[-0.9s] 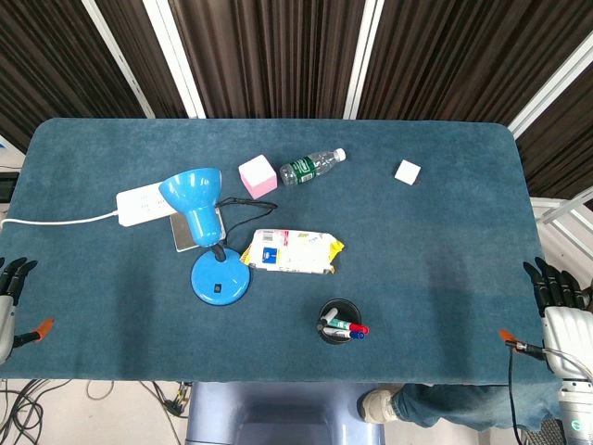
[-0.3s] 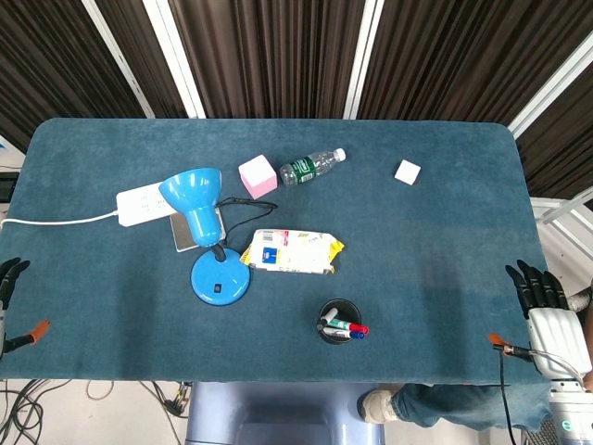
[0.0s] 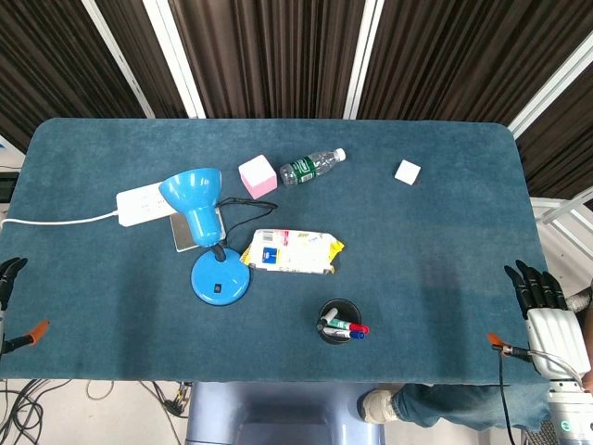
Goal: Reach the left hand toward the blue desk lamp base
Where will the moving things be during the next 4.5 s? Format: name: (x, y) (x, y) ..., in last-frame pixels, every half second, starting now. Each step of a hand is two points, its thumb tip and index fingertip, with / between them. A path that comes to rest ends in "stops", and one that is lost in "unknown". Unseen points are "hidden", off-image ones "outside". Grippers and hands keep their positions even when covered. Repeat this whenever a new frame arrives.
left robot hand: (48, 322)/(27, 260) (80, 308)/(74, 256) (156, 324)/(173, 284) (186, 321)/(206, 285) (204, 322)/(223, 286) (204, 322)/(222, 286) (201, 321)/(220, 287) (201, 321)/(220, 287) (187, 311)/(201, 270) (167, 296)/(172, 244)
right robot hand: (488, 335)/(505, 267) (487, 337)/(504, 268) (492, 335)/(511, 267) (494, 334)/(514, 266) (495, 332)/(516, 265) (495, 333)/(517, 265) (493, 333)/(513, 266) stops

